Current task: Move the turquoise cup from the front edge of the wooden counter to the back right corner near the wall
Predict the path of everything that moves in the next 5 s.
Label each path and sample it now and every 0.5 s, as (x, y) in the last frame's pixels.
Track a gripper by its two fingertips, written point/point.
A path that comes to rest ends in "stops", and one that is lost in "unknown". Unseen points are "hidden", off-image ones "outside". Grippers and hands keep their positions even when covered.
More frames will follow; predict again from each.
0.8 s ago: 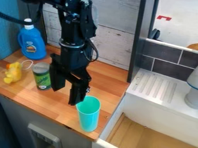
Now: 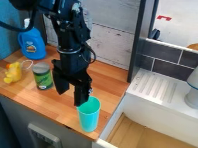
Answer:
turquoise cup: (89, 113) (90, 113) (90, 113) (90, 112) (95, 101) (101, 82) (102, 67) (105, 67) (104, 68) stops
black robot gripper: (62, 93)/(80, 105) (68, 98)/(86, 109) (74, 104)/(92, 113) (77, 107)/(88, 112) (84, 97)/(90, 99) (90, 78)/(96, 80) (92, 66)/(98, 67) (96, 65)/(101, 66) (93, 64)/(104, 67) (73, 58)/(90, 63) (39, 53)/(58, 60)

